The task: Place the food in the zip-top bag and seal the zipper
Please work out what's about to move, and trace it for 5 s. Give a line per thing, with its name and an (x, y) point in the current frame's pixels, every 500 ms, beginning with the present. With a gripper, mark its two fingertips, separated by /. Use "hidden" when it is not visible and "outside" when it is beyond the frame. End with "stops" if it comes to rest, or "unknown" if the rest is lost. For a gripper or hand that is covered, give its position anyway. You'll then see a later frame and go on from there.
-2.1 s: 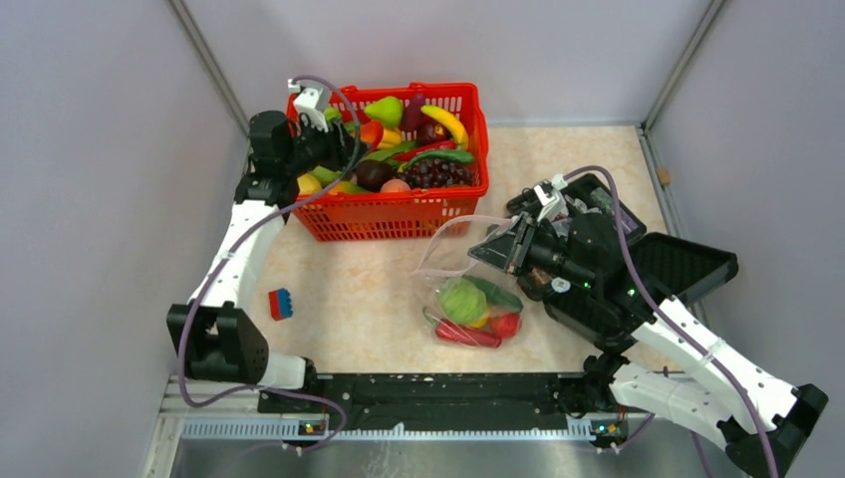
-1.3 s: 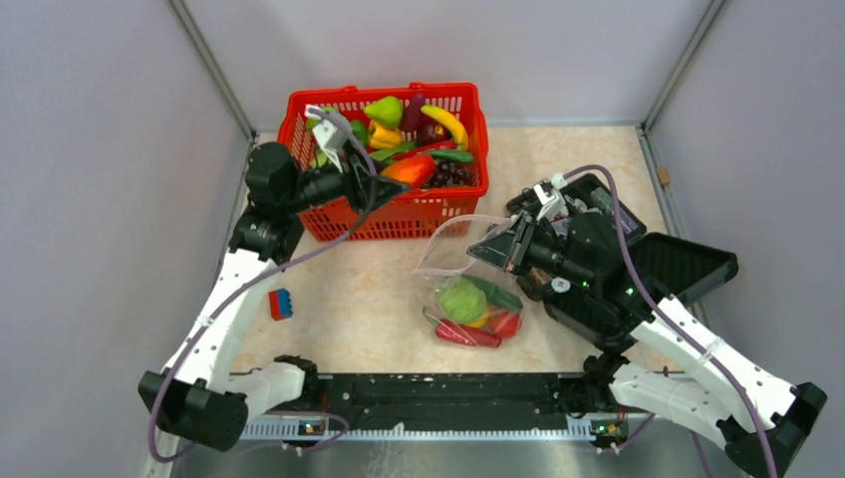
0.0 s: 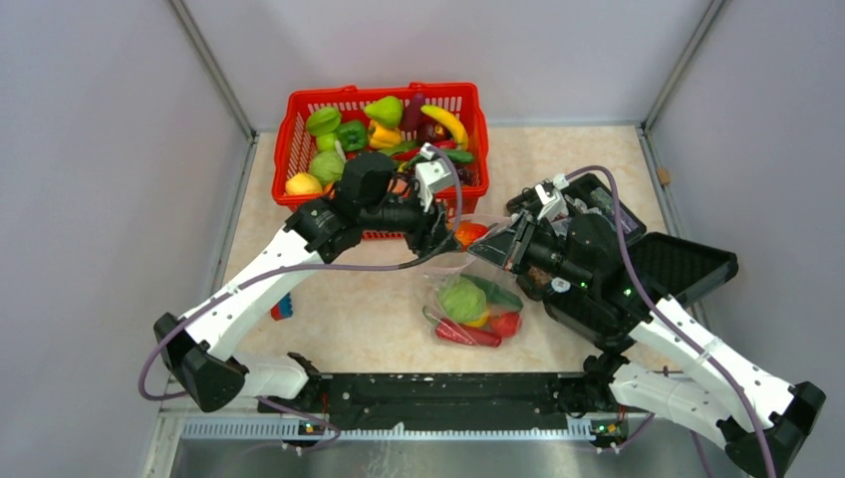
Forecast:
red-orange mango: (469, 235) (471, 268) (462, 264) (457, 264) (461, 268) stops
robot's left gripper: (455, 231)/(462, 246) (453, 227)/(467, 257) (406, 195)/(435, 230) (373, 179)/(414, 201) (335, 165)/(378, 174) (330, 142)/(371, 150) (364, 146)/(398, 155) (387, 147)/(414, 160) (414, 163)/(437, 177) (425, 170)/(430, 173) (408, 167)/(409, 168)

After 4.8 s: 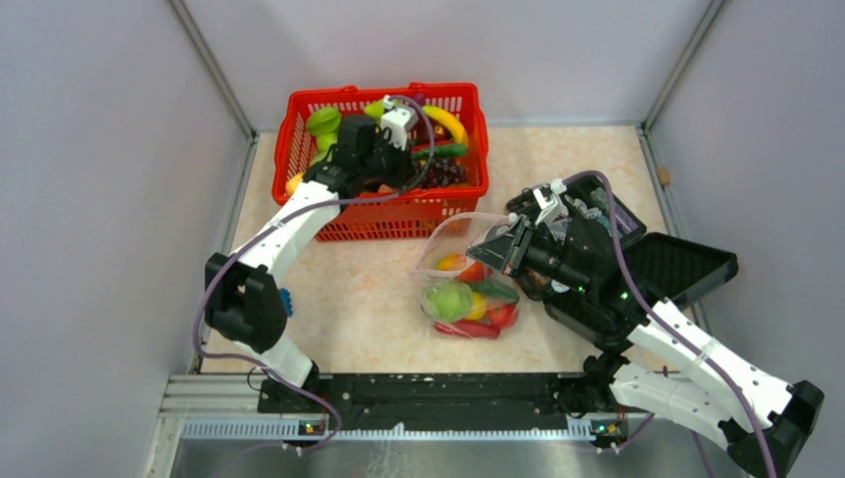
bunch of dark purple grapes: (434, 174) (427, 175) (425, 176) (424, 177) (419, 175) (407, 168) (409, 180) (424, 207) (437, 229) (448, 226) (456, 241)
robot's left gripper: (414, 171)/(417, 172) (399, 164)/(401, 165) (393, 167)/(417, 177) (402, 169)/(423, 179) (406, 175)/(410, 177) (384, 156)/(389, 159) (388, 169)/(392, 173) (408, 210)/(410, 215) (417, 211)/(420, 215) (431, 211)/(434, 216) (453, 225)/(457, 234)

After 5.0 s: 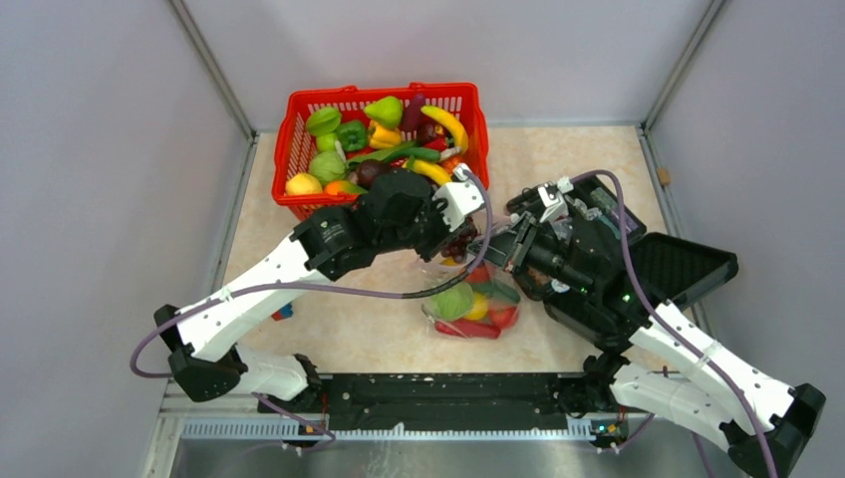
red-orange mango: (469, 269) (475, 269) (490, 282) (491, 283) (489, 281) (488, 280) (489, 281) (489, 282) (480, 274) stops
bunch of dark purple grapes: (457, 242) (452, 243) (460, 249) (457, 251) (453, 259) (452, 260) (453, 260) (453, 260) (442, 257) stops
clear zip-top bag: (470, 279) (471, 280) (482, 292) (481, 291) (479, 292) (479, 293) (480, 293) (480, 292) (467, 282) stops
robot's left gripper: (452, 227)/(458, 237) (434, 208)/(459, 247) (408, 207)/(437, 237) (423, 219)/(446, 237) (434, 246)/(444, 254) (430, 250)/(442, 262) (430, 252)/(436, 259) (432, 251)/(432, 251) (418, 221)/(418, 221) (372, 184)/(410, 204) (343, 136)/(383, 144)

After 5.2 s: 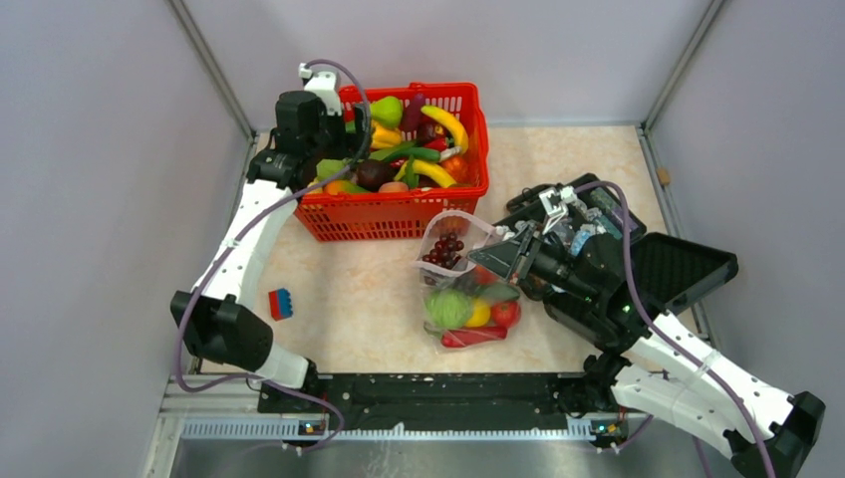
green pear: (384, 111) (384, 111) (387, 112) (395, 124) (403, 135) (403, 137) (403, 140) (396, 139) (418, 174) (448, 232) (465, 257)
robot's left gripper: (330, 135)/(369, 137) (353, 120)/(386, 117) (368, 107)/(397, 99) (376, 112)/(403, 103) (385, 132)/(412, 132) (389, 136)/(415, 138) (397, 136)/(412, 138) (384, 131)/(400, 134) (417, 169)/(428, 180) (447, 224)/(455, 239) (454, 231)/(467, 257)

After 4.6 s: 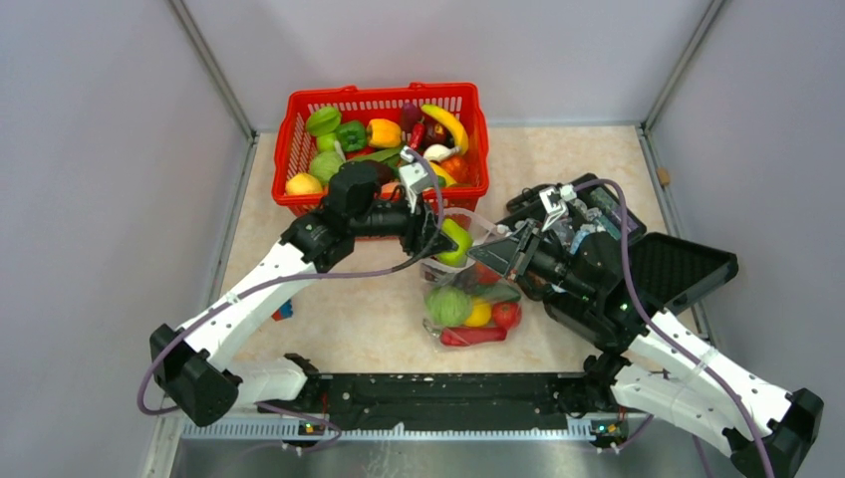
green pear: (452, 242) (468, 261) (475, 269) (475, 269) (479, 271) (482, 271) (485, 273) (478, 273) (470, 273) stops
clear zip-top bag: (466, 280) (468, 280) (469, 280) (469, 280) (472, 280) (471, 280) (467, 280) (459, 277) (450, 273) stops
robot's left gripper: (451, 231)/(458, 245) (454, 230)/(467, 257) (411, 218)/(434, 254) (418, 244)/(438, 276) (433, 256)/(434, 259) (434, 253)/(434, 253) (428, 251)/(428, 251) (417, 242)/(417, 242) (411, 240)/(411, 240) stops
robot's right gripper: (468, 250)/(468, 250) (469, 250)/(469, 250) (471, 247)/(471, 247) (471, 248)/(471, 248) (472, 248)/(472, 248) (475, 249)/(476, 248) (490, 250)/(506, 238) (516, 252)/(537, 238) (500, 269)/(518, 252) (499, 258)/(514, 242) (492, 267)/(497, 249)

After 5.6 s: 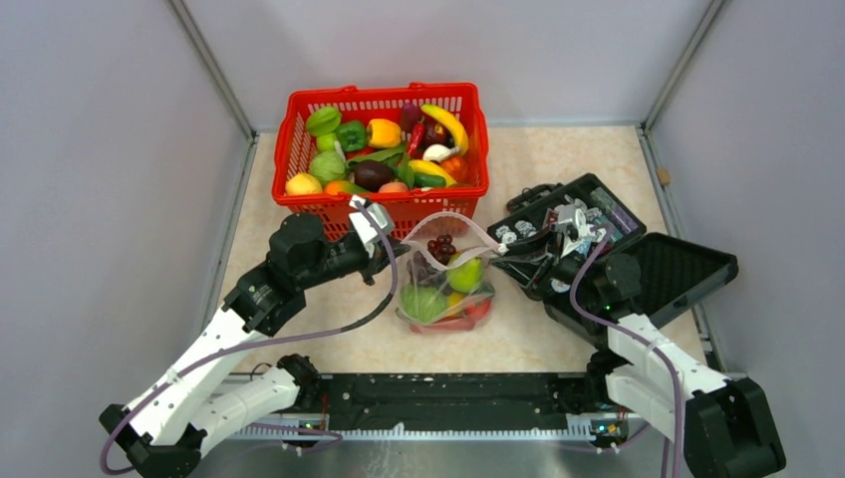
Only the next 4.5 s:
robot's left gripper: (410, 246)/(410, 246) (411, 248)/(411, 248) (412, 248)/(412, 248) (412, 248)/(412, 248) (412, 248)/(412, 248) (410, 247)/(410, 247) (378, 236)/(378, 236) (366, 222)/(381, 237) (405, 181)/(428, 227) (489, 198)/(492, 235)
robot's right gripper: (492, 257)/(494, 249) (492, 253)/(496, 241) (490, 257)/(494, 237) (490, 254)/(493, 239) (491, 250)/(494, 241) (493, 247)/(493, 247) (500, 240)/(500, 240) (500, 246)/(500, 246) (497, 245)/(497, 245) (492, 253)/(492, 253)

